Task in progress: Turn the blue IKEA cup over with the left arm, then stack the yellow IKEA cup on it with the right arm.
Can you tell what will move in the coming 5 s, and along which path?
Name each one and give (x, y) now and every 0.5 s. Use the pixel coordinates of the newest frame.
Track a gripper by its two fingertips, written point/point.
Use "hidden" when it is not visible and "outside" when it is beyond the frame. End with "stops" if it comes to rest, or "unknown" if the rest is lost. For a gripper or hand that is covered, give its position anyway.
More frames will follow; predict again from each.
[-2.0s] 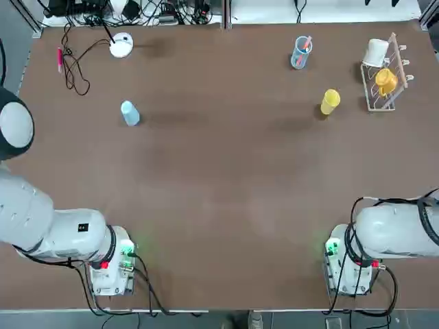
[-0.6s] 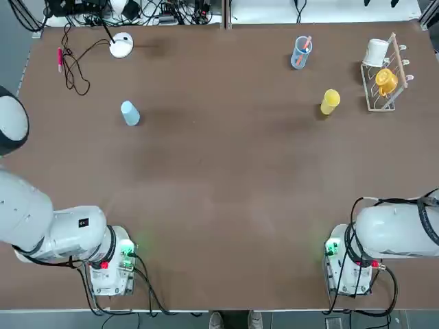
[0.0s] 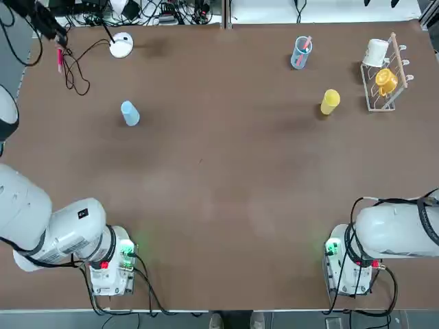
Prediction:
left gripper: (68, 33)/(64, 48) (82, 72)/(74, 89) (103, 84)/(95, 101) (114, 97)/(107, 115) (122, 97)/(116, 116) (127, 102)/(122, 122) (132, 101)/(128, 121) (135, 104)/(130, 123) (139, 107)/(133, 122) stops

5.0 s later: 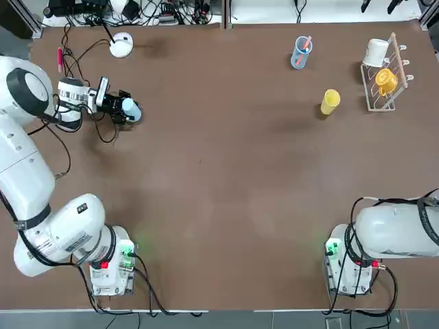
light blue plastic cup: (132, 110) (126, 90) (121, 70) (125, 52) (139, 40) (158, 41) (183, 63) (201, 87) (215, 105) (220, 111) hidden
left gripper: (139, 105)/(134, 119) (134, 86)/(130, 100) (129, 66)/(125, 81) (131, 49)/(127, 65) (142, 36)/(140, 53) (157, 40)/(154, 57) (181, 61)/(180, 78) (199, 87)/(200, 103) (213, 108)/(211, 122) (217, 113)/(214, 125) (220, 116)/(216, 127)

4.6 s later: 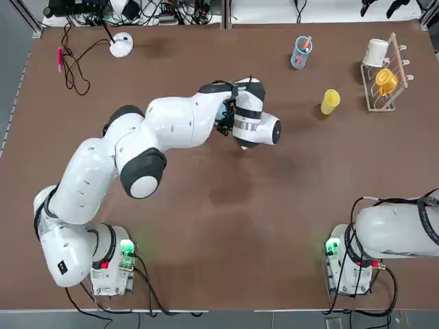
light blue plastic cup: (221, 112) hidden hidden hidden hidden hidden hidden (228, 123) stops
left gripper: (218, 114)/(215, 125) (220, 117)/(216, 128) (222, 120)/(218, 130) (224, 122)/(219, 133) (226, 119)/(217, 134) (227, 117)/(216, 135) (227, 113)/(216, 132) (228, 103)/(216, 121) (200, 46)/(206, 66) outside outside
right gripper: (362, 16)/(388, 18) (362, 17)/(388, 19) (361, 18)/(387, 20) (361, 19)/(386, 21) (361, 19)/(387, 21) (361, 19)/(387, 21) (362, 20)/(387, 21) (364, 21)/(389, 23) (356, 38)/(379, 40) (344, 69)/(365, 71) (338, 84)/(359, 84)

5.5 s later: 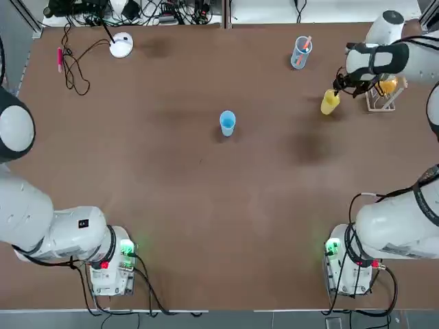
yellow plastic cup: (330, 101) (330, 101) (330, 101) (330, 101) (330, 101) (330, 99) (329, 98) (319, 92) (299, 81) (279, 72) (261, 67)
right gripper: (335, 96)/(354, 97) (334, 97)/(353, 99) (332, 99)/(351, 100) (331, 100)/(347, 102) (333, 101)/(343, 103) (335, 101)/(339, 103) (334, 100)/(337, 101) (325, 93)/(327, 95) (305, 82)/(308, 84) (285, 74)/(288, 76) (267, 70)/(270, 71)

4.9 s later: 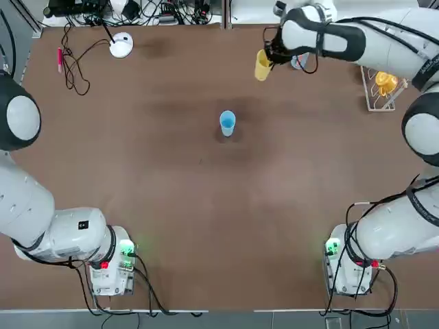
yellow plastic cup: (263, 65) (253, 77) (243, 89) (233, 101) (230, 106) (225, 113) (226, 116) (227, 115) (228, 115) (230, 116) (228, 119)
right gripper: (269, 67)/(272, 69) (259, 79)/(261, 81) (248, 91)/(251, 93) (238, 103)/(241, 105) (235, 107)/(238, 109) (230, 114)/(233, 116) (232, 117)/(235, 119) (232, 116)/(235, 118) (234, 115)/(236, 117) stops

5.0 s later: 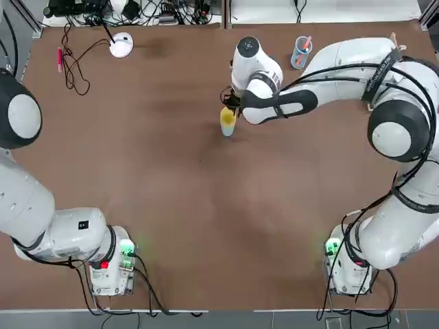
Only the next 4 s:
right gripper: (233, 114)/(239, 117) (228, 109)/(244, 112) (252, 76)/(273, 79) (288, 57)/(311, 57) (317, 37)/(340, 34) (331, 22)/(356, 21) outside outside (368, 0)/(395, 4)

